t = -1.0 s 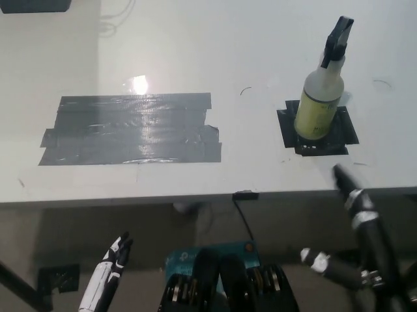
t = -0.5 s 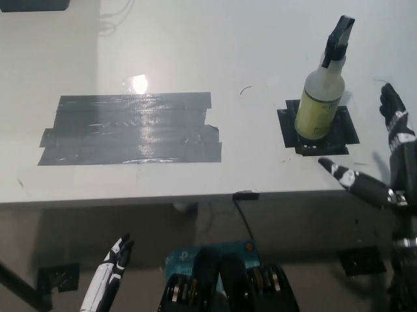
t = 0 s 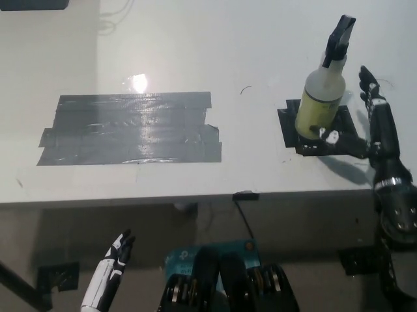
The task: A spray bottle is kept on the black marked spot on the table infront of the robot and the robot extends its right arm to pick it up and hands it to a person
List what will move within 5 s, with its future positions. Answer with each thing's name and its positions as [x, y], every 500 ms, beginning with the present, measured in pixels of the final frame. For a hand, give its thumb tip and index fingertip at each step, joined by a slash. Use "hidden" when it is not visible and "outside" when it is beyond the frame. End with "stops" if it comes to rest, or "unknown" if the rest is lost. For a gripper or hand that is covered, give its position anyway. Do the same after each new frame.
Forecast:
spray bottle with yellow label: [322, 91] [322, 91] [322, 90] [321, 86] [300, 78] [250, 65] [230, 91] [227, 49] hidden hidden hidden
left robot hand: [134, 237]/[129, 229] [134, 236]/[130, 228] [134, 234]/[130, 226] [134, 230]/[130, 222] [134, 224]/[130, 216] [134, 223]/[130, 215] [135, 218]/[130, 210] [134, 216]/[130, 208] [134, 216]/[130, 208] [135, 220]/[130, 213] [133, 238]/[129, 229]
right robot hand: [311, 128]/[363, 66] [299, 116]/[347, 63] [295, 112]/[334, 70] [294, 96]/[329, 69] [273, 86]/[309, 62] [221, 72]/[259, 44] [204, 91]/[235, 61] [205, 54]/[240, 20] [225, 70]/[263, 9] [282, 156]/[325, 84] [294, 250]/[329, 192]

